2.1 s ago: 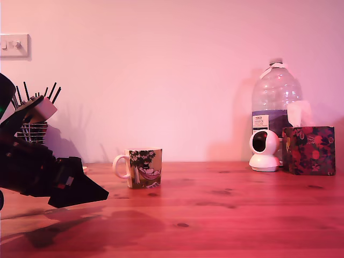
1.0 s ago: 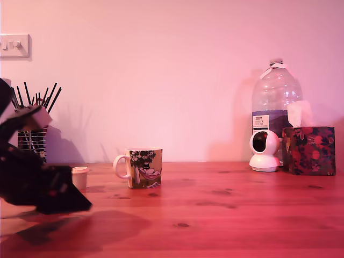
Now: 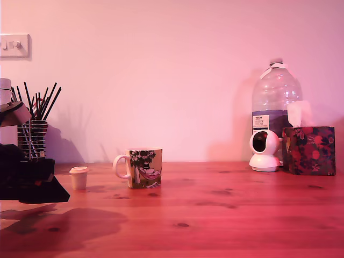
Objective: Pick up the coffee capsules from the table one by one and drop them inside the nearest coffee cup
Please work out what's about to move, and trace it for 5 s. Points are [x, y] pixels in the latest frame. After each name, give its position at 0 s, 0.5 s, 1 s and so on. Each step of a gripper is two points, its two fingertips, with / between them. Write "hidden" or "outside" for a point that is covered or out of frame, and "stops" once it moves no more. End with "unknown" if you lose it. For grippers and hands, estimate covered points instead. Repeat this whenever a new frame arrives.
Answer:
small white coffee capsule: [79, 178] [79, 178] [79, 178] [79, 178] [79, 178] [79, 178] [79, 178] [79, 178] [79, 178] [81, 173] [93, 152]
gripper: [48, 197]/[68, 198] [45, 180]/[67, 180] [42, 175]/[64, 176] [52, 172]/[74, 172] [59, 183]/[80, 183] [63, 182]/[84, 182] [71, 177]/[90, 177] [74, 184]/[91, 184] [81, 185]/[90, 184] [79, 184]/[87, 183] [89, 168]/[97, 167]

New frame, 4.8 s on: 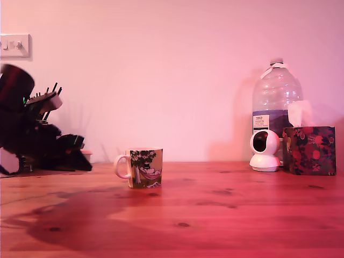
small white coffee capsule: [83, 160] [108, 139] [113, 143] [119, 145] [128, 136] [136, 128] [140, 130] [140, 140] hidden hidden hidden
gripper: [82, 170]/[90, 170] [105, 150]/[113, 148] [115, 149]/[124, 147] [121, 146]/[130, 144] [123, 125]/[132, 123] [134, 133]/[142, 131] [141, 137]/[149, 137] [138, 151]/[146, 150] [138, 151]/[146, 150] [134, 150]/[154, 149] [141, 138]/[148, 136]

